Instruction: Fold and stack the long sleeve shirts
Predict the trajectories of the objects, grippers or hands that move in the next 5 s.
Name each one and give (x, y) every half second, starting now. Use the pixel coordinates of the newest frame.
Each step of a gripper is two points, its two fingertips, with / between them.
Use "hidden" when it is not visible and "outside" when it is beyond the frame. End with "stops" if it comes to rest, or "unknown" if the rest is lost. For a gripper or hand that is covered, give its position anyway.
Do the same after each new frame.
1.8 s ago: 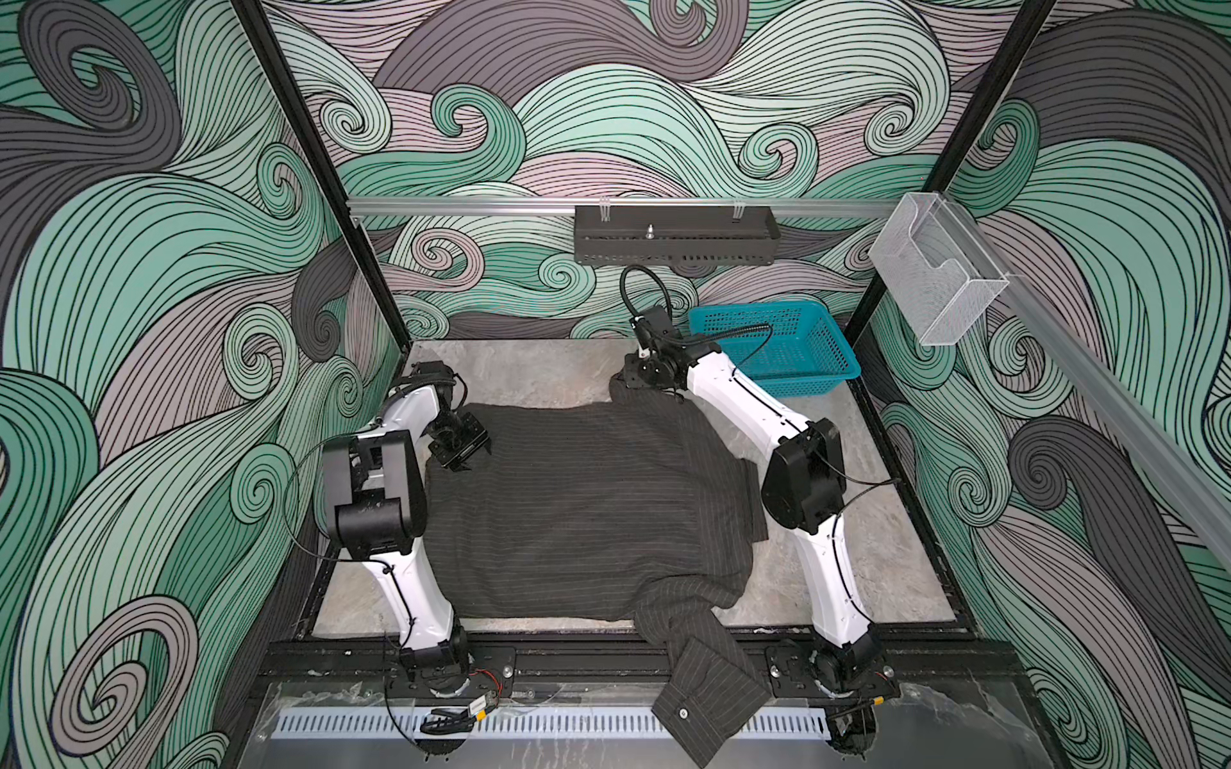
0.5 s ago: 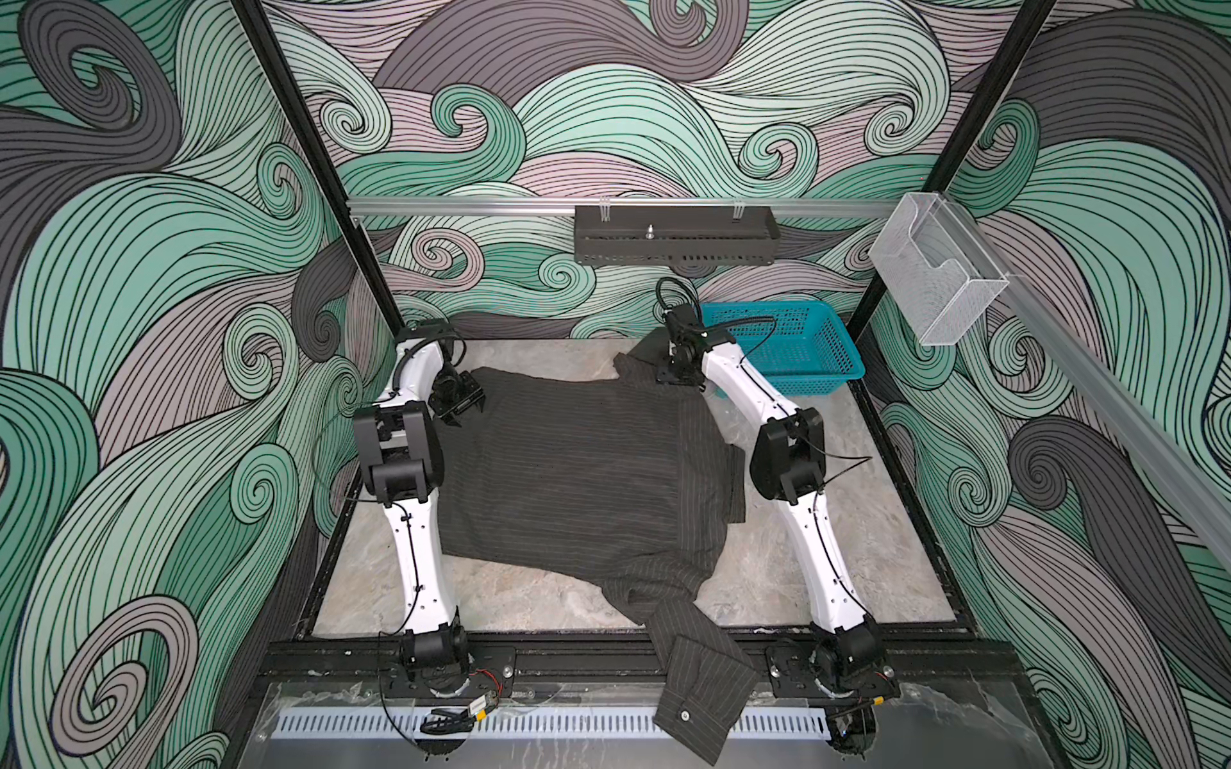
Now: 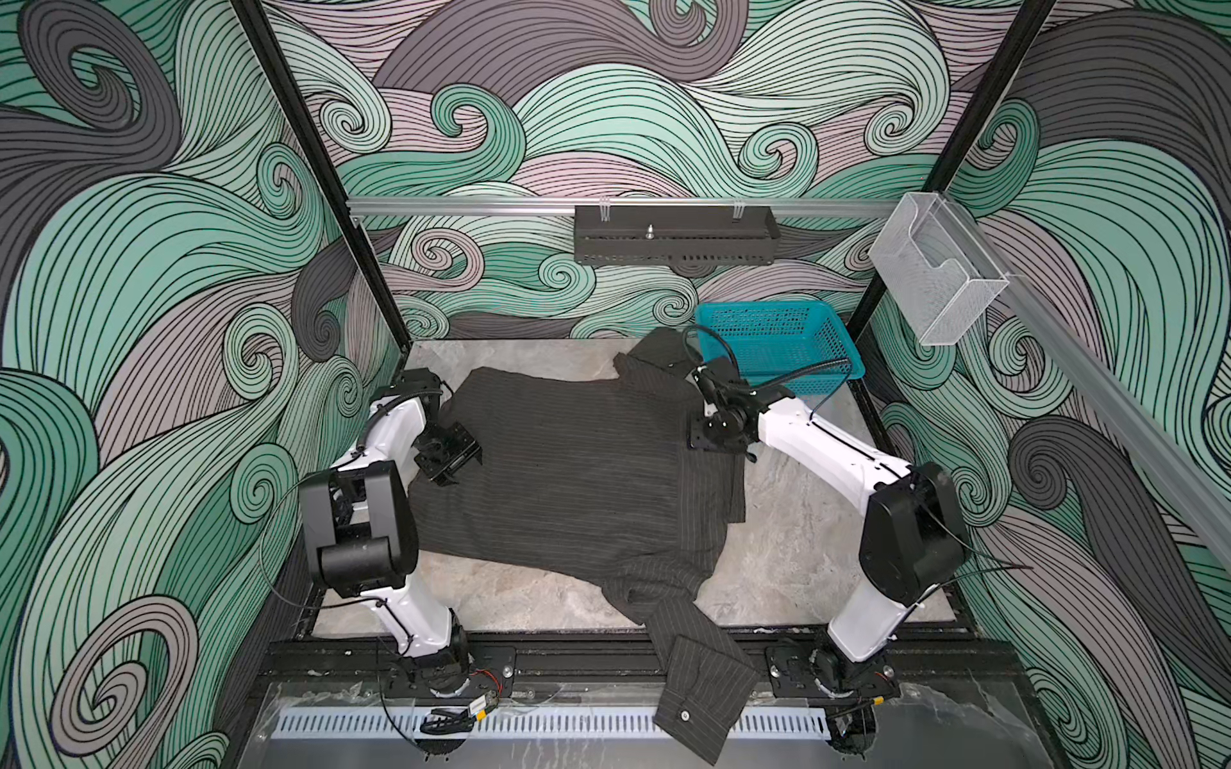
left gripper: (456, 483)/(481, 461) (452, 513)/(477, 492) (454, 500)/(481, 477) (456, 512)/(481, 486) (457, 562)/(475, 534) (450, 583)/(465, 554) (443, 580)/(456, 557) (440, 583)/(450, 561) (440, 583)/(450, 561) (439, 575)/(450, 554) (439, 549)/(452, 530)
right gripper: (690, 446)/(710, 454) (706, 481)/(729, 486) (719, 461)/(740, 468) (729, 462)/(745, 473) (735, 493)/(743, 510) (735, 508)/(741, 527) (733, 519)/(740, 538) (735, 538)/(742, 556) (706, 586)/(712, 608) (703, 598)/(712, 616) (729, 549)/(735, 564)

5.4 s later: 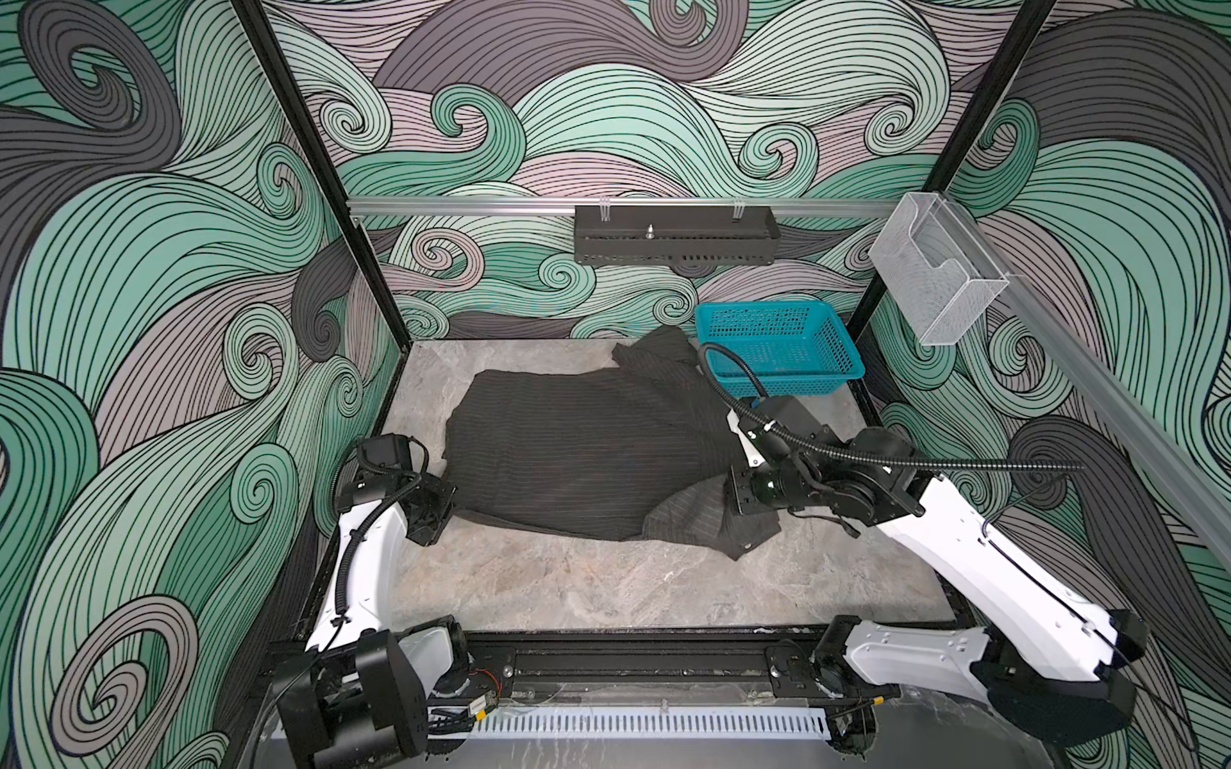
left gripper: (440, 525)/(452, 511) (435, 504)/(446, 488) (436, 487)/(448, 470) (437, 470)/(449, 452) (439, 454)/(450, 434) (461, 477)/(478, 460) (474, 504)/(494, 486) (472, 542)/(496, 520) (462, 525)/(489, 496) stops
right gripper: (731, 484)/(737, 498) (723, 404)/(729, 415) (707, 395)/(714, 405) (691, 386)/(698, 395) (675, 377)/(683, 384) (669, 445)/(683, 449) (677, 502)/(696, 505) (712, 520)/(727, 529) (716, 489)/(734, 503) (712, 478)/(732, 493) (704, 457)/(716, 466)

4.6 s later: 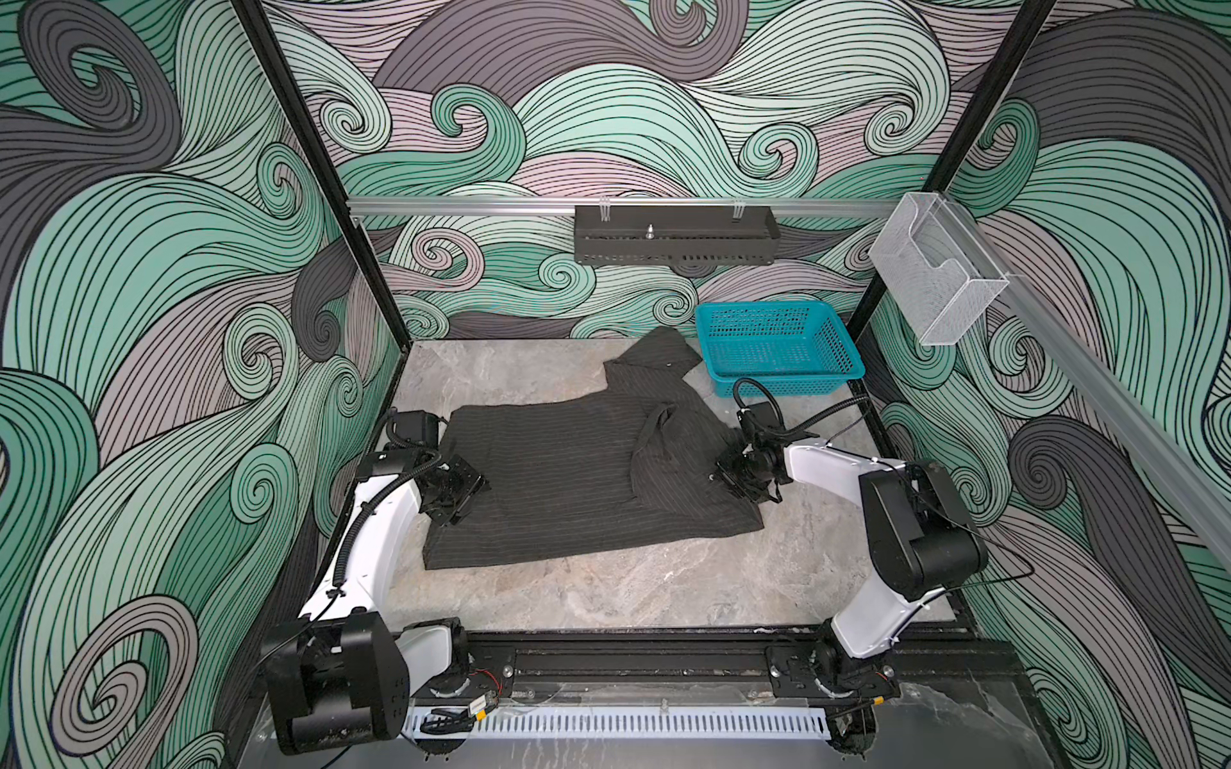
left gripper: (460, 519)/(487, 488) (460, 519)/(487, 488) (460, 519)/(487, 488) (460, 519)/(489, 488) (460, 518)/(488, 488) (447, 504)/(473, 471) (426, 481)/(451, 445) (420, 482)/(445, 444) (419, 488)/(444, 448) (475, 515)/(497, 478) (519, 518)/(538, 484)
right gripper: (712, 477)/(731, 492) (702, 452)/(712, 459) (716, 474)/(728, 486) (728, 470)/(739, 483) (734, 436)/(743, 447) (691, 444)/(699, 460) (607, 476)/(617, 503) (591, 490)/(603, 521) (592, 499)/(606, 534) (636, 479)/(646, 501) (667, 453)/(677, 474)

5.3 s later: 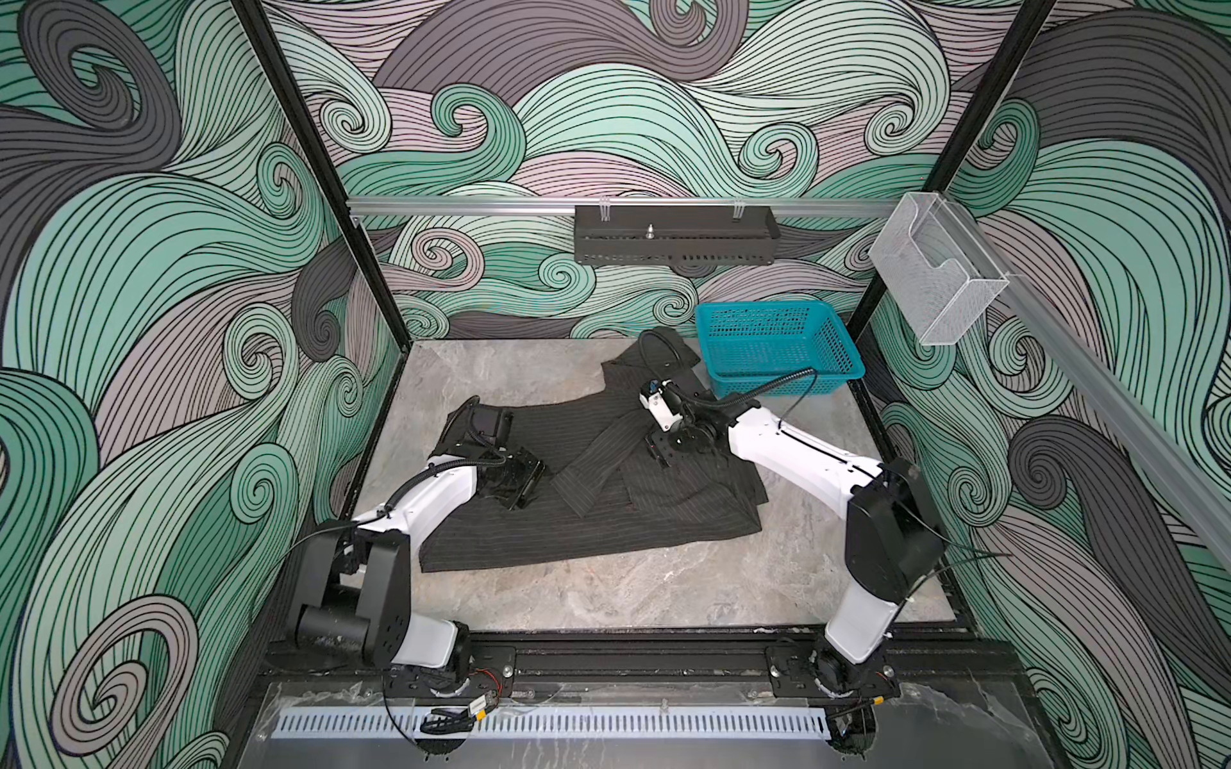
left gripper: (527, 506)/(548, 475) (537, 498)/(561, 473) (543, 487)/(559, 474) (534, 391)/(541, 381) (518, 448)/(525, 437) (508, 478)/(516, 467) (512, 499)/(520, 484) (526, 528)/(532, 496) (522, 504)/(530, 486) (509, 476)/(517, 466) (486, 466)/(494, 454)
right gripper: (648, 446)/(665, 463) (650, 435)/(665, 449) (661, 433)/(673, 443) (688, 431)/(701, 442) (671, 519)/(689, 529) (661, 544)/(680, 556) (632, 507)/(651, 519) (632, 507)/(652, 522) (674, 483)/(688, 499) (706, 484)/(718, 496) (726, 509)/(740, 515)

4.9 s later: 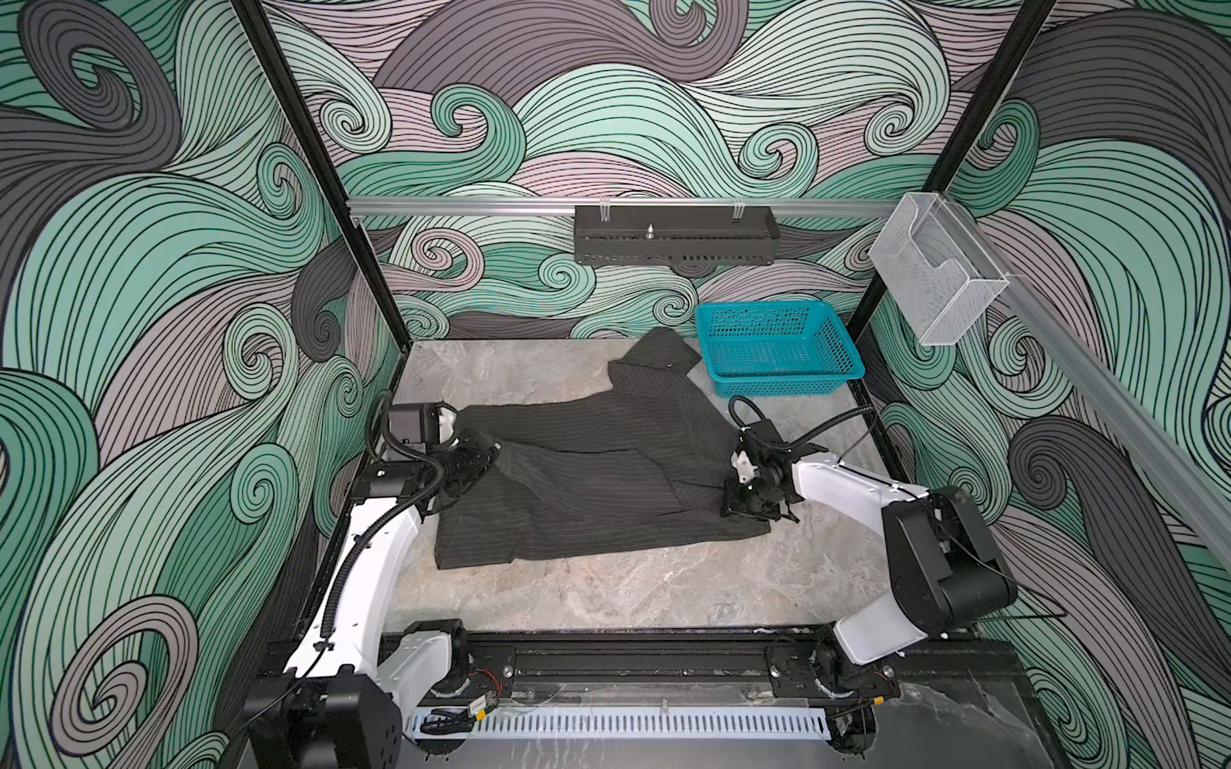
dark pinstriped long sleeve shirt: (608, 469) (611, 472) (614, 475) (617, 478) (621, 483) (626, 495) (630, 507) stops
left gripper: (490, 458)/(498, 446) (468, 499)/(477, 488) (453, 543)/(465, 527) (452, 547)/(472, 523) (465, 515)/(493, 484) (470, 518)/(500, 488) (474, 522)/(506, 491) (475, 454)/(500, 431) (478, 439)/(501, 421) stops
right gripper: (723, 509)/(737, 515) (738, 505)/(751, 514) (744, 507)/(758, 517) (738, 497)/(754, 508) (726, 480)/(743, 494) (728, 485)/(743, 499) (731, 489)/(744, 505) (723, 424)/(737, 438) (715, 403)/(730, 415) (711, 395)/(726, 406) (698, 389)/(714, 401)

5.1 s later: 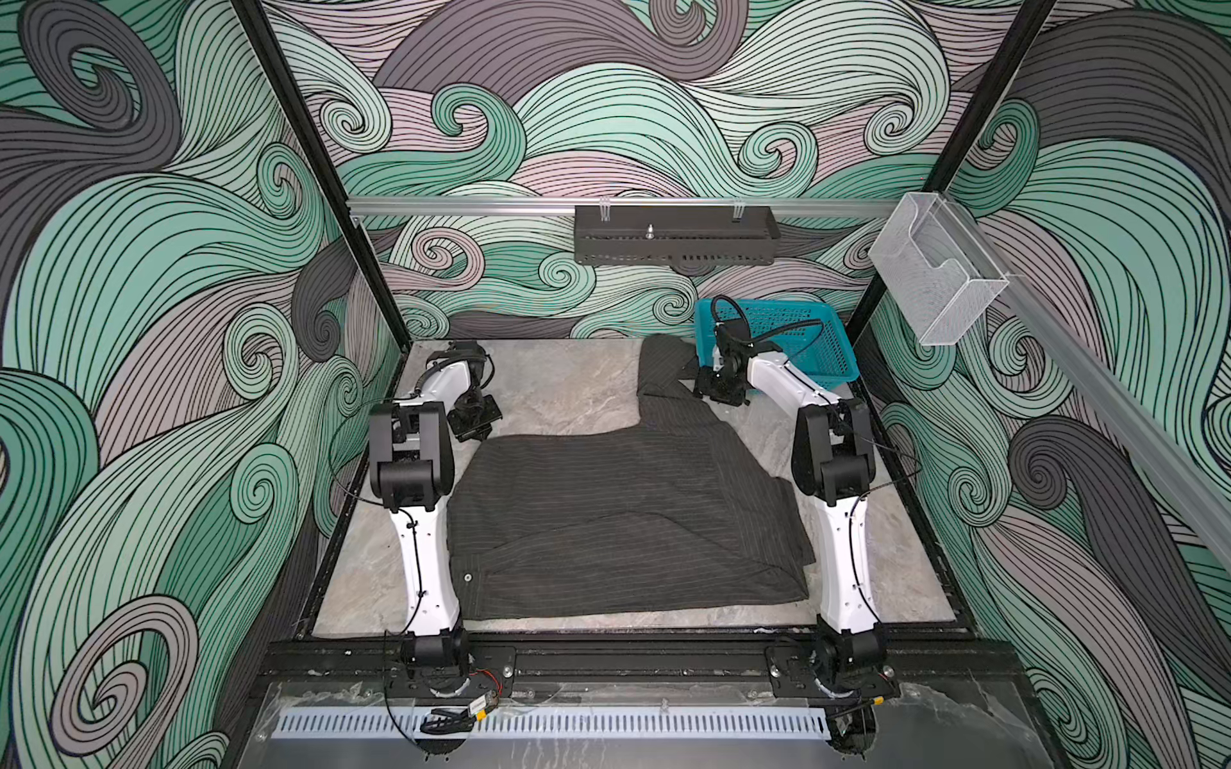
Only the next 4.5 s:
right gripper: (694, 388)/(710, 400) (694, 392)/(710, 404) (693, 381)/(704, 394) (675, 377)/(687, 388) (666, 371)/(680, 381) (673, 367)/(686, 381) (669, 370)/(684, 382) (666, 373)/(681, 384) stops

